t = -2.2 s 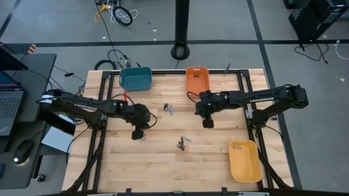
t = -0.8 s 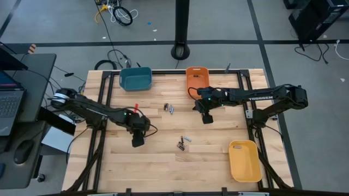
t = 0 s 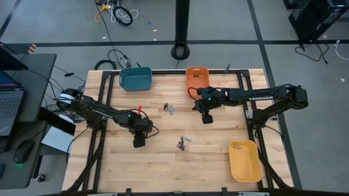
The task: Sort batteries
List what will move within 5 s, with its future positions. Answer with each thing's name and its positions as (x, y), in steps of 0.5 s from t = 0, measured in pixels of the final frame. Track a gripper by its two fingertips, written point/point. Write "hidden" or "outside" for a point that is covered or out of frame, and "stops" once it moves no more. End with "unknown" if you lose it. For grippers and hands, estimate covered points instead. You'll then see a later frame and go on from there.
robot's left gripper: (142, 133)/(143, 137) (142, 134)/(143, 135) (146, 133)/(146, 135) (148, 114)/(148, 115) (140, 90)/(140, 91) (137, 82)/(138, 82) (139, 83)/(140, 83) (139, 83)/(141, 84) (139, 82)/(142, 83) (142, 72)/(145, 74) (147, 62)/(148, 63)

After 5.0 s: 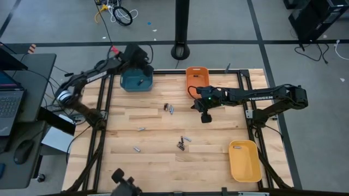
robot's left gripper: (147, 62)/(148, 63) (154, 78)/(155, 79) (158, 89)/(158, 90) stops
robot's right gripper: (192, 108)/(192, 108) (191, 108)/(191, 108) (196, 114)/(196, 113) (211, 114)/(213, 111) (210, 117)/(212, 115) (210, 119)/(213, 117) (211, 118)/(213, 116) (212, 118)/(213, 117) (212, 117)/(213, 115) (210, 115)/(211, 114) (200, 101)/(201, 99)

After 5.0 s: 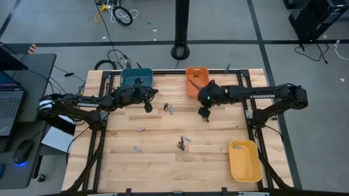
black and copper battery: (197, 76) (197, 76) hidden hidden hidden hidden hidden (197, 91) stops
robot's left gripper: (158, 90)/(159, 91) (158, 90)/(159, 91) (158, 90)/(159, 91) (158, 90)/(159, 91) (158, 90)/(159, 91) (158, 90)/(159, 91) (158, 90)/(159, 91) (158, 90)/(159, 91) (161, 95)/(161, 96) (149, 116)/(149, 116) (140, 127)/(141, 129)
robot's right gripper: (200, 101)/(201, 99) (201, 84)/(202, 83) (196, 85)/(196, 84) (197, 89)/(197, 88) (196, 90)/(196, 88) (197, 90)/(197, 87) (198, 89)/(198, 84) (200, 83)/(200, 83) (197, 100)/(197, 100) (196, 110)/(196, 110) (195, 111)/(195, 111)

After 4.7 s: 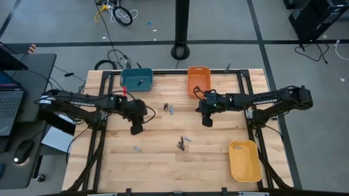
gray battery: hidden (141, 129) (141, 129) hidden hidden hidden hidden hidden hidden hidden (175, 102)
robot's left gripper: (144, 122)/(144, 123) (137, 127)/(139, 131) (138, 126)/(140, 131) (138, 127)/(140, 133) (139, 127)/(141, 132) (140, 130)/(141, 132) (141, 131)/(141, 132) (144, 130)/(144, 131) (160, 119)/(160, 120) (175, 105)/(175, 107) (176, 102)/(176, 104)
robot's right gripper: (196, 111)/(196, 111) (195, 111)/(195, 111) (195, 111)/(195, 110) (195, 111)/(195, 110) (195, 111)/(195, 110) (195, 111)/(195, 110) (195, 111)/(195, 110) (195, 111)/(195, 110) (190, 110)/(190, 109) (185, 104)/(185, 102) (184, 101)/(185, 95)

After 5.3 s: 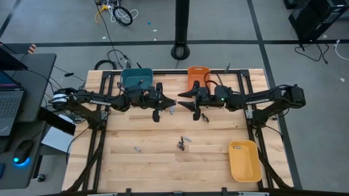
gray battery: (175, 101) (175, 101) hidden hidden hidden (183, 96) hidden hidden hidden hidden hidden
robot's right gripper: (177, 102)/(177, 95) (173, 103)/(174, 96) (173, 102)/(173, 100) (173, 102)/(173, 100) (173, 101)/(173, 99) (183, 98)/(183, 96) (200, 117)/(200, 115) (223, 135)/(223, 134) (239, 151)/(239, 150) (241, 154)/(241, 153) (239, 155)/(239, 153)

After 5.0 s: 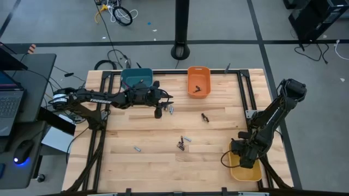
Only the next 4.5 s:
robot's left gripper: (173, 97)/(174, 102) (173, 97)/(174, 102) (173, 97)/(174, 102) (173, 97)/(174, 102) (171, 99)/(171, 104) (166, 100)/(167, 105) stops
robot's right gripper: (239, 155)/(239, 153) (238, 157)/(238, 154) (238, 156)/(238, 152) (240, 153)/(240, 149) (222, 138)/(222, 133) (194, 130)/(193, 125) (183, 133)/(182, 126) (182, 132)/(182, 131) (181, 136)/(181, 136) (181, 138)/(181, 138)

